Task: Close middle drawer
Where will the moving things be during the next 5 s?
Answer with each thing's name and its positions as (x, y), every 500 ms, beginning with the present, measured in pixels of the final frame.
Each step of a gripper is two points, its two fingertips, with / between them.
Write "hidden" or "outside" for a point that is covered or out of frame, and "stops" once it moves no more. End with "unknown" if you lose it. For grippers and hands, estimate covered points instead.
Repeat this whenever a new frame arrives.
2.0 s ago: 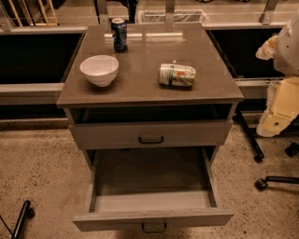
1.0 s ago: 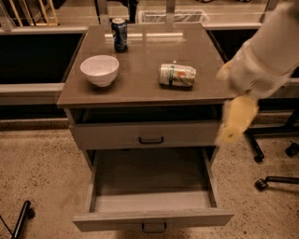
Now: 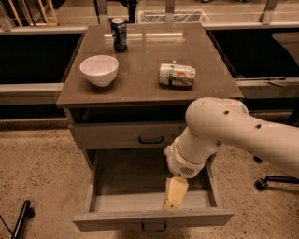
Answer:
robot gripper: (165, 152)/(168, 210) (170, 154)/(173, 214) (185, 162)/(189, 225) (187, 164)/(194, 225) (190, 166)/(198, 225) (187, 173)/(192, 221) (179, 188)/(182, 211) (179, 197)/(180, 204) (178, 205)/(179, 213) (177, 211)/(178, 219) (177, 214)/(178, 222)

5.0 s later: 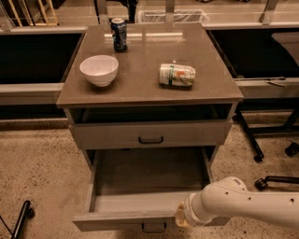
gray drawer with black handle: (152, 188) (152, 187) (152, 187) (152, 181) (152, 169) (152, 169) (152, 169) (152, 165) (151, 158) (151, 153) (151, 153)
robot gripper: (177, 214)/(178, 222) (176, 214)/(178, 222) (176, 213)/(178, 222) (176, 204)/(181, 236) (178, 190)/(188, 237) (176, 196)/(180, 226) (178, 199)/(179, 207) (175, 190)/(177, 207) (174, 178)/(177, 215) (168, 172)/(171, 213) (150, 175)/(155, 197)

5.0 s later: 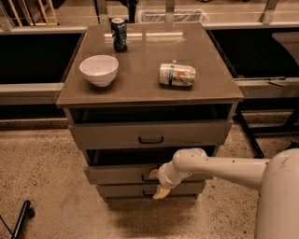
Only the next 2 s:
robot gripper: (150, 175)/(155, 197) (149, 174)/(150, 184) (147, 171)/(152, 186) (146, 168)/(155, 194) (144, 165)/(159, 202)

